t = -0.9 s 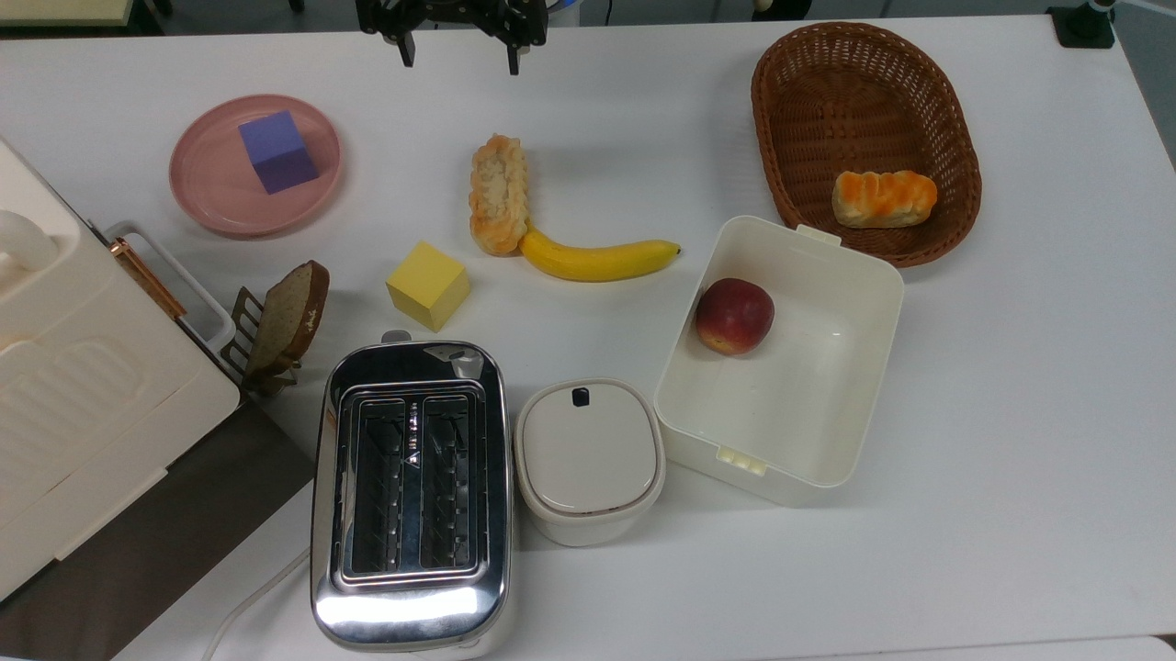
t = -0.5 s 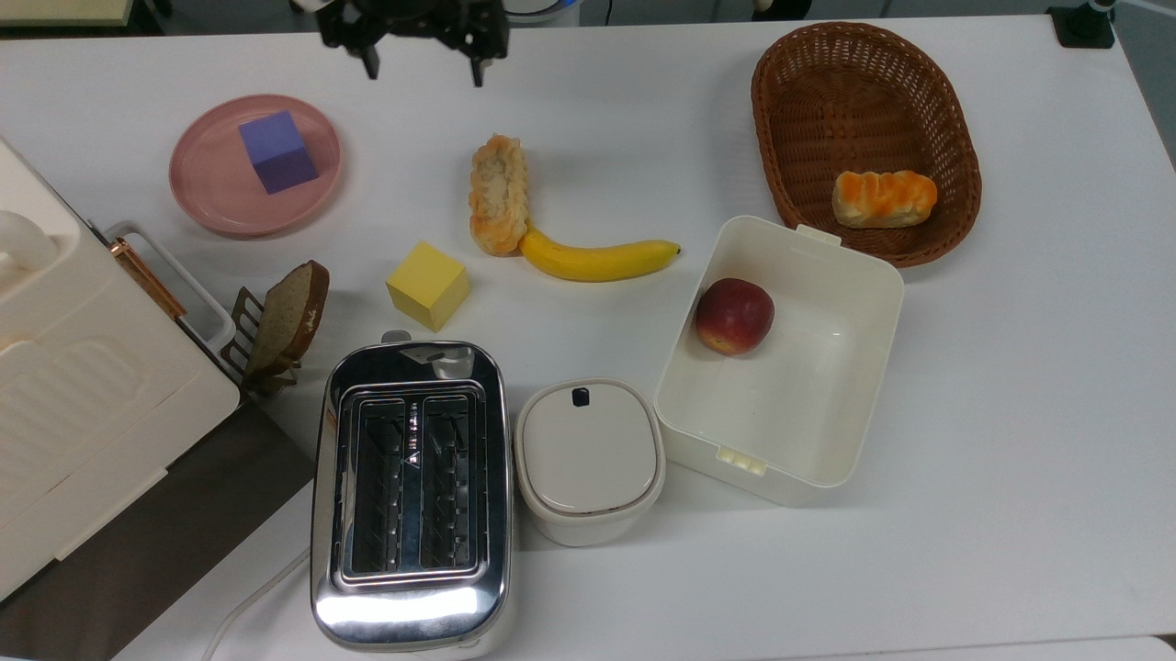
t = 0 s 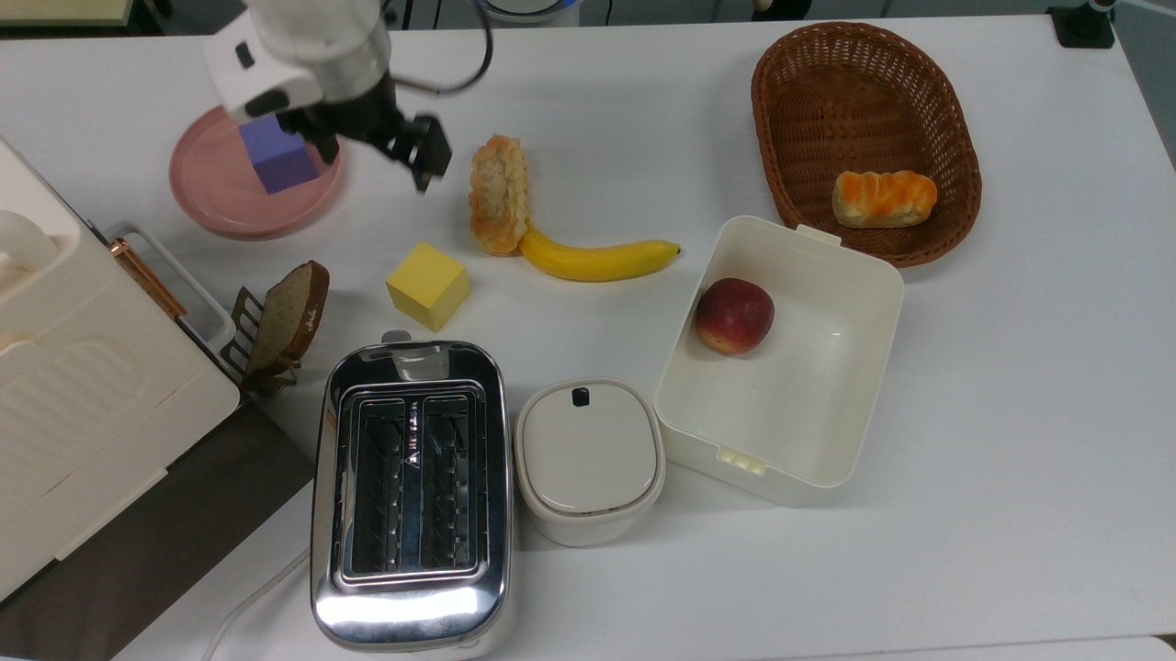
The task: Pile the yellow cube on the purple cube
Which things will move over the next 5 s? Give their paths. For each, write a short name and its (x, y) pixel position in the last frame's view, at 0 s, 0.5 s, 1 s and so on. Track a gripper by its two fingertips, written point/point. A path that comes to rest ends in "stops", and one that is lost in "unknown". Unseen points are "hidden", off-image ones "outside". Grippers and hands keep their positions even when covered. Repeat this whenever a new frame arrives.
yellow cube: (428, 286) (428, 286) (431, 289) (441, 298) (402, 243) (299, 163) (267, 141) (240, 113) (249, 113) (229, 122) (222, 125)
gripper: (336, 158)/(420, 184) (365, 233)/(436, 266) (387, 272)/(457, 303) (415, 288)/(485, 318) (405, 274)/(456, 290) (278, 163)/(330, 168) (253, 145)/(303, 144) (226, 119)/(275, 114) (206, 109)/(283, 99) (205, 107)/(282, 97) (200, 104)/(278, 90)

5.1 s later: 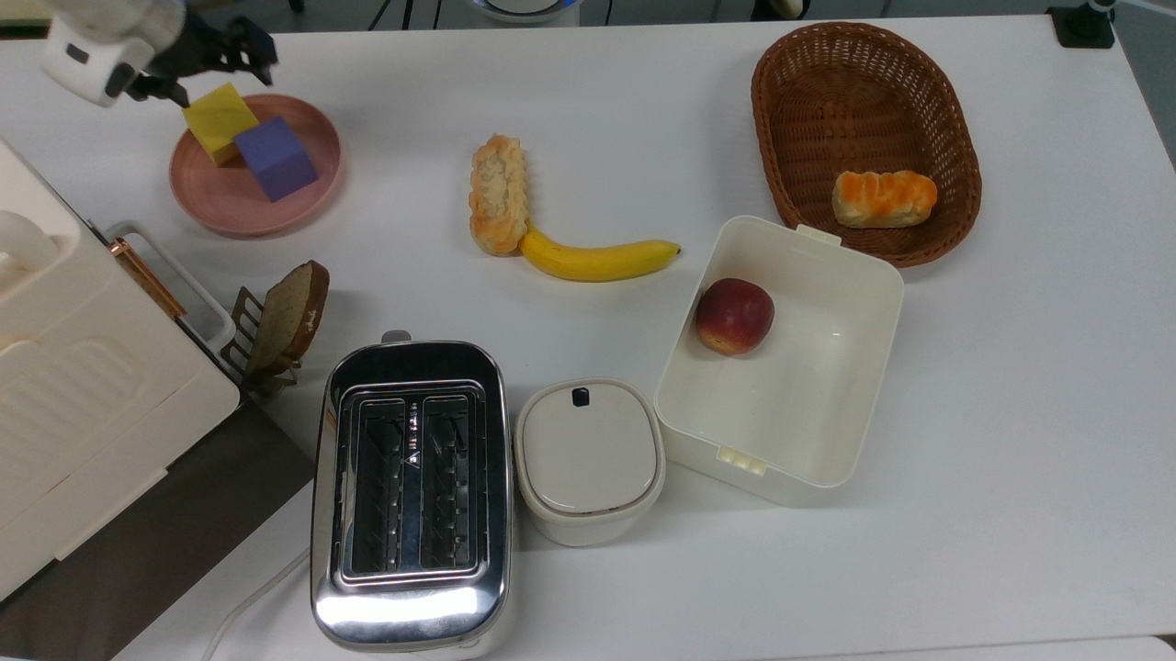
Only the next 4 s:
yellow cube: (222, 125) (222, 125) (220, 119) (209, 97) (210, 86) (231, 96) (254, 127) stops
gripper: (189, 100)/(266, 80) (171, 98)/(237, 58) (173, 127)/(235, 85) (185, 126)/(224, 99) (165, 60)/(205, 33) (202, 94)/(246, 71) (227, 129)/(269, 106) (213, 135)/(282, 98) (193, 126)/(271, 92)

